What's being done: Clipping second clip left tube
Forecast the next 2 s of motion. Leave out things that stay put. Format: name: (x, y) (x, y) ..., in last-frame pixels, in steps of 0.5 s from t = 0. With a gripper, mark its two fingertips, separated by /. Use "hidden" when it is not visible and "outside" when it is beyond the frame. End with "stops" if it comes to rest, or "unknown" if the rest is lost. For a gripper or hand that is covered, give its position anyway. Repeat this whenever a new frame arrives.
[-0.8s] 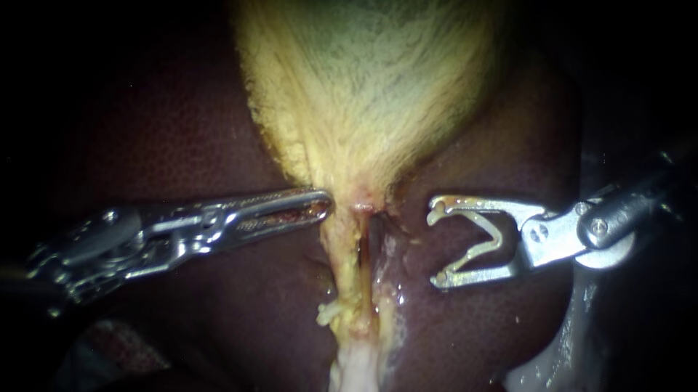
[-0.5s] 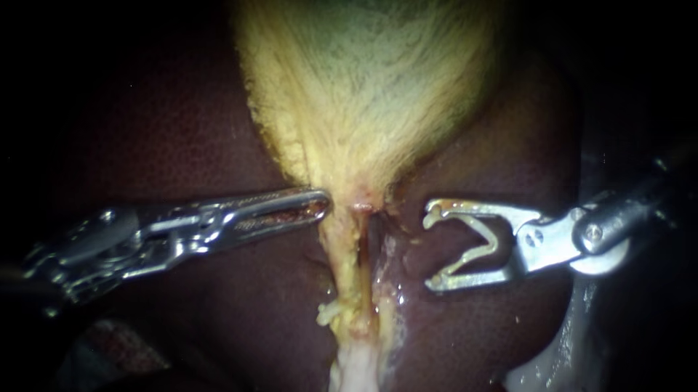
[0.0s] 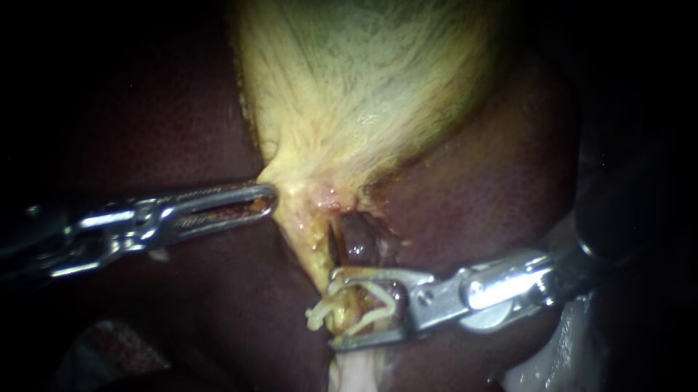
white surgical clip: (363, 305) (361, 288) (349, 286) (327, 302) (317, 306)
right gripper: (333, 274)/(332, 344) (333, 259)/(329, 325) (327, 257)/(315, 320) (310, 278)/(292, 323) (297, 292)/(286, 314)

